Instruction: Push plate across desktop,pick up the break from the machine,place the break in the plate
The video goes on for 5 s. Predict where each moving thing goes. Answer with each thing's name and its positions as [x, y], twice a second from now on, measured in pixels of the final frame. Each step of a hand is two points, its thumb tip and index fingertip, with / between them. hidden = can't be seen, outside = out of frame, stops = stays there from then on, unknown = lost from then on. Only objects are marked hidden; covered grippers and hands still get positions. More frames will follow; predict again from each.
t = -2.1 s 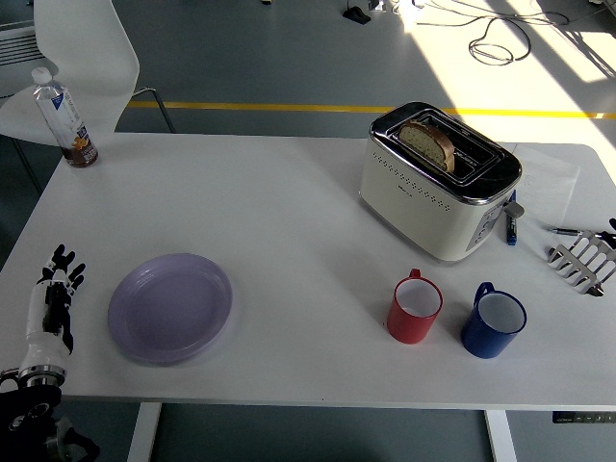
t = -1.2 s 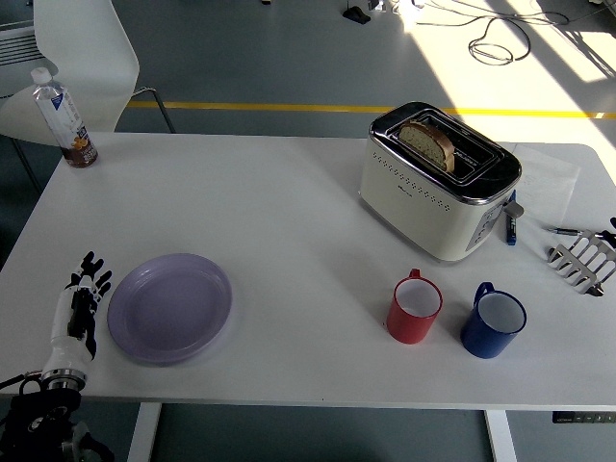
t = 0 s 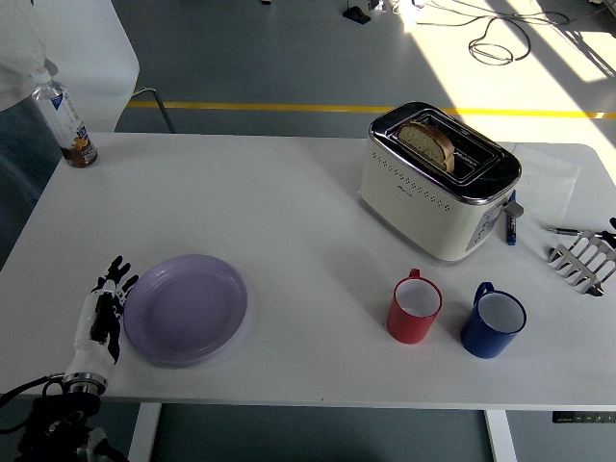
purple plate: [186, 309] [203, 313] [221, 317] [240, 321] [261, 328] [276, 334] [288, 339] [296, 342] stops
left robot hand: [101, 279]/[120, 257] [121, 281]/[142, 259] [142, 282]/[163, 260] [160, 280]/[183, 259] [186, 281]/[209, 262] [203, 278]/[228, 260] [218, 276]/[244, 259] [227, 274]/[253, 258] [176, 258]/[200, 240] [94, 234]/[115, 215] [51, 218]/[69, 204]

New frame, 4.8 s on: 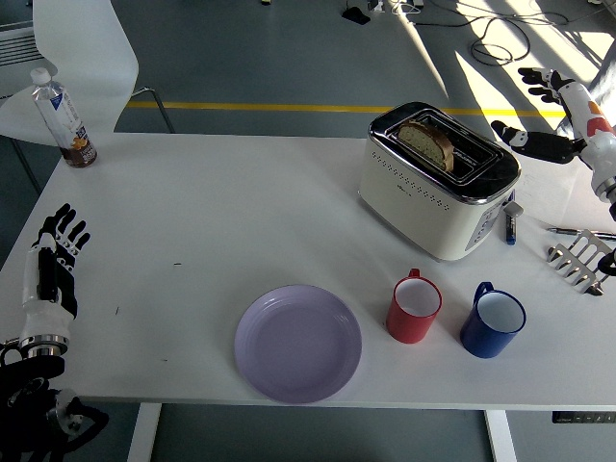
slice of bread: [424, 162] [424, 162] [424, 162] [424, 162] [424, 162] [424, 162] [427, 160] [441, 138] [454, 65] [370, 148] [327, 289]
left robot hand: [50, 218]/[67, 204] [53, 217]/[71, 204] [54, 218]/[73, 206] [53, 221]/[72, 209] [51, 225]/[70, 212] [52, 227]/[71, 215] [54, 227]/[74, 215] [52, 223]/[72, 211] [49, 224]/[69, 211] [50, 228]/[70, 217] [51, 233]/[72, 221]
right robot hand: [494, 123]/[519, 70] [428, 118]/[447, 43] [417, 126]/[422, 68] [417, 137]/[425, 88] [416, 147]/[428, 105] [412, 148]/[426, 112] [417, 140]/[424, 116] [437, 113]/[438, 91] [452, 30]/[453, 17] [363, 115]/[359, 91] [310, 261]/[304, 241]

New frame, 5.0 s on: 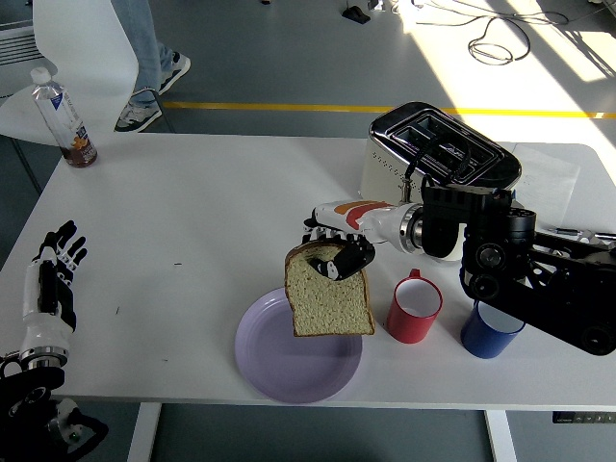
slice of bread: [327, 289] [308, 327] [306, 331] [302, 330] stops
left robot hand: [51, 233]/[72, 221] [51, 232]/[72, 219] [49, 231]/[70, 219] [48, 230]/[69, 217] [49, 232]/[70, 219] [51, 236]/[70, 224] [47, 235]/[68, 222] [49, 224]/[69, 212] [50, 218]/[72, 205] [49, 222]/[73, 209] [38, 232]/[65, 216]
right robot hand: [310, 261]/[304, 241] [289, 298]/[285, 278] [293, 304]/[285, 285] [289, 295]/[274, 266] [282, 216]/[268, 165] [445, 144]/[436, 59] outside outside outside outside outside

